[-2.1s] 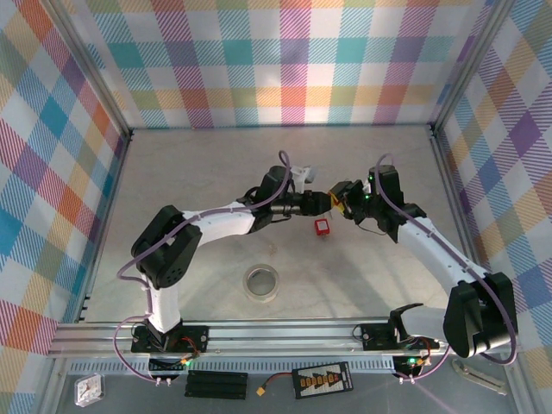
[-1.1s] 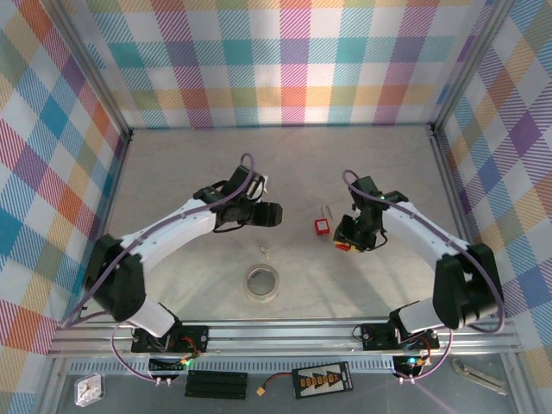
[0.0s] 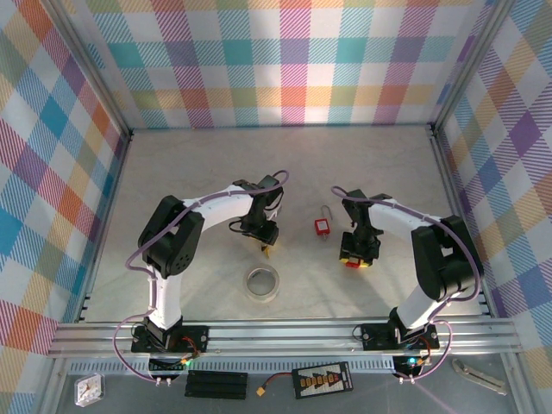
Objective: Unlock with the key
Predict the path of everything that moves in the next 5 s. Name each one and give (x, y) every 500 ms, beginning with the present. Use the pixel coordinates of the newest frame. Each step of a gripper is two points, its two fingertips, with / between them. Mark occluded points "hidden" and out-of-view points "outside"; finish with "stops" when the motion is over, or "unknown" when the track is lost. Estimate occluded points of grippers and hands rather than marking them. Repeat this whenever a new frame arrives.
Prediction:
small metal key: (265, 252) (265, 252) (265, 252) (265, 252) (265, 250) (266, 246) (274, 229) (284, 209) (294, 212) (304, 216) (306, 216)
robot's left gripper: (257, 237)/(269, 242) (258, 239)/(267, 242) (256, 242)/(267, 246) (255, 249)/(265, 252) (256, 244)/(266, 247) (260, 244)/(260, 244) (262, 235)/(262, 235) (283, 211)/(283, 211) (305, 212)/(305, 212) stops
robot's right gripper: (346, 261)/(359, 264) (343, 248)/(359, 252) (343, 248)/(360, 252) (344, 246)/(360, 250) (344, 245)/(360, 249) (344, 245)/(357, 249) (329, 236)/(342, 241) (303, 208)/(311, 224) (301, 199)/(304, 218) (300, 198)/(302, 213) (301, 205)/(302, 213)

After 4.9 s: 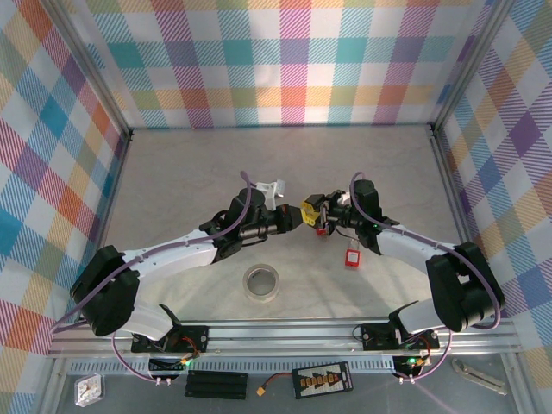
small metal key: (306, 216) (305, 216) (307, 219) (310, 223) (313, 234) (315, 251) (317, 268) (317, 271) (318, 270) hidden hidden
robot's left gripper: (305, 215)/(305, 215) (301, 219)/(301, 219) (291, 217)/(291, 217) (294, 217)/(302, 211) (263, 219)/(276, 213) (253, 224)/(267, 218) (251, 225)/(266, 220) (253, 227)/(267, 222) (286, 262)/(302, 259) (318, 278)/(333, 269) (309, 285)/(321, 277)
robot's right gripper: (301, 204)/(302, 212) (302, 208)/(302, 209) (303, 212)/(303, 213) (311, 206)/(311, 207) (314, 248)/(315, 248) (322, 256)/(323, 257) (319, 257)/(324, 258) (317, 259)/(325, 261) (332, 234)/(355, 241) (339, 246)/(362, 250) (343, 254)/(366, 256)

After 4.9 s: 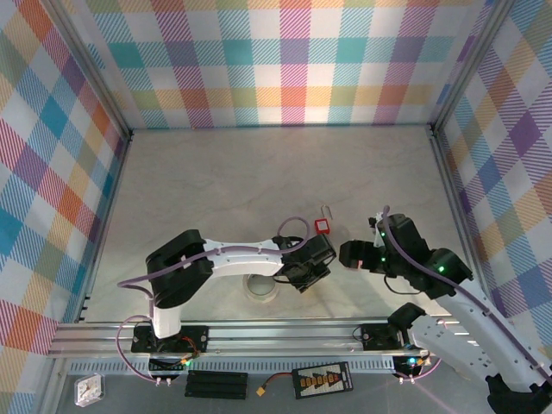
robot's left gripper: (310, 283)/(322, 275) (308, 275)/(319, 267) (311, 276)/(320, 271) (312, 276)/(316, 274) (316, 274)/(316, 274) (304, 273)/(315, 267) (309, 285)/(320, 278) (318, 282)/(328, 276) (315, 285)/(326, 278) (315, 281)/(324, 277) (314, 273)/(315, 273)
robot's right gripper: (342, 253)/(365, 256) (342, 259)/(366, 262) (342, 259)/(366, 262) (343, 259)/(366, 261) (340, 258)/(363, 262) (337, 256)/(360, 260) (340, 258)/(363, 262) (344, 261)/(366, 265) (344, 262)/(367, 266) stops

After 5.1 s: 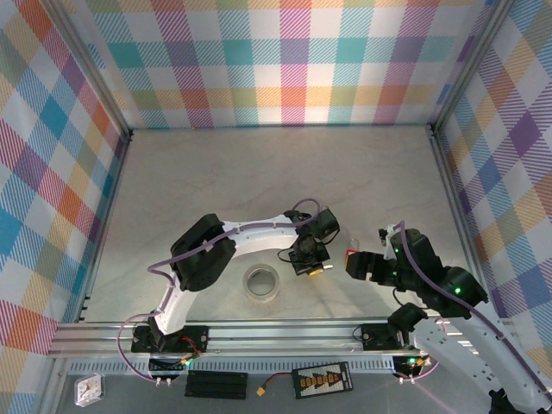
small metal key: (323, 269) (315, 268) (312, 256) (327, 255) (337, 249) (334, 250) (332, 249) (331, 253) (332, 238) (333, 222) (335, 221)
robot's left gripper: (315, 271)/(315, 271) (302, 273)/(302, 273) (315, 251)/(315, 251) (323, 254)/(323, 254) (335, 250)/(335, 250) (331, 254)/(331, 254) (329, 251)/(329, 251) (327, 257)/(327, 257) (312, 252)/(326, 242) (327, 242)/(332, 228) (333, 227)/(336, 218)
robot's right gripper: (348, 262)/(371, 266) (333, 263)/(352, 274) (320, 248)/(333, 266) (329, 234)/(334, 257) (326, 231)/(328, 251) (331, 231)/(331, 245) (330, 238)/(331, 246) (330, 242)/(330, 243) (334, 229)/(335, 229) (333, 205)/(333, 206) (334, 205)/(334, 205)

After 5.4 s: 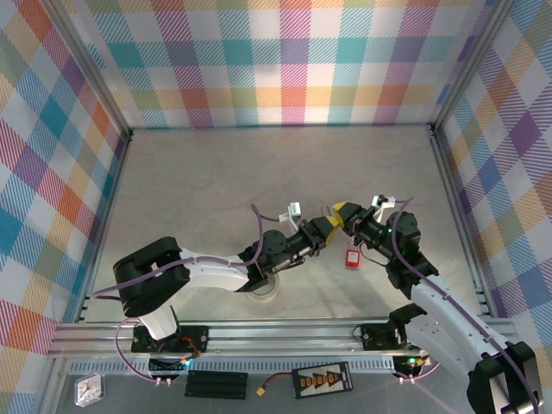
red padlock: (353, 254) (353, 254) (353, 254) (353, 254) (353, 254) (353, 254) (350, 249) (347, 246) (346, 245) (346, 237) (339, 187)
small metal key: (337, 221) (338, 222) (338, 224) (338, 224) (306, 220) (287, 217) (284, 217) (283, 216) (282, 216) (283, 216) (297, 200)
robot's left gripper: (337, 223)/(337, 221) (337, 223)/(337, 221) (336, 226)/(336, 225) (336, 227)/(336, 226) (301, 220)/(301, 219) (278, 221)/(279, 221) (278, 217)/(279, 217) (276, 216)/(276, 216) (275, 217)/(276, 217) (274, 218)/(275, 217) (295, 197)/(295, 197)
robot's right gripper: (335, 206)/(335, 207) (336, 208)/(336, 209) (336, 209)/(336, 210) (336, 210)/(336, 210) (345, 211)/(361, 227) (348, 254)/(365, 262) (342, 250)/(357, 256) (341, 244)/(358, 251) (338, 243)/(353, 247) (342, 247)/(347, 248) (332, 169)/(336, 172)

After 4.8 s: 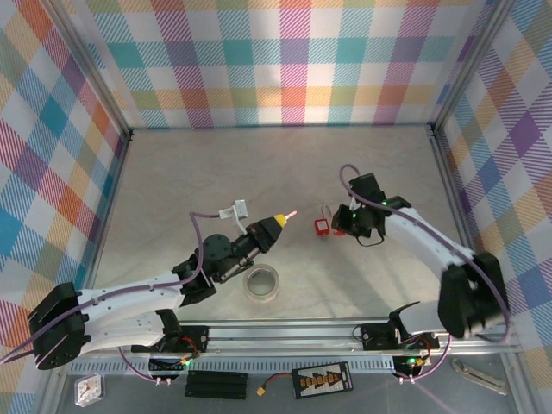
red padlock: (343, 225) (334, 129) (322, 137) (313, 142) (309, 147) (307, 148) (306, 148) (306, 145) (309, 135) (311, 127) (311, 127)
small metal key: (288, 216) (310, 174) (298, 174) (294, 169) (292, 167) (291, 167) (290, 166) (289, 161) (291, 153) (293, 146) (293, 146)
robot's left gripper: (282, 216)/(282, 216) (302, 175)/(302, 175) (290, 176)/(290, 176) (288, 170)/(288, 169) (284, 168)/(285, 168) (281, 168)/(281, 167) (284, 169)/(284, 168) (284, 162)/(284, 161) (289, 155)/(289, 155) (290, 149)/(290, 149) (292, 147)/(292, 146)
robot's right gripper: (335, 225)/(340, 227) (328, 126)/(330, 129) (315, 135)/(316, 139) (307, 138)/(309, 141) (302, 144)/(304, 147) (300, 145)/(301, 148) (300, 145)/(301, 147) (300, 141)/(301, 144) (302, 134)/(304, 136) (299, 127)/(301, 128) (302, 126)/(304, 126)

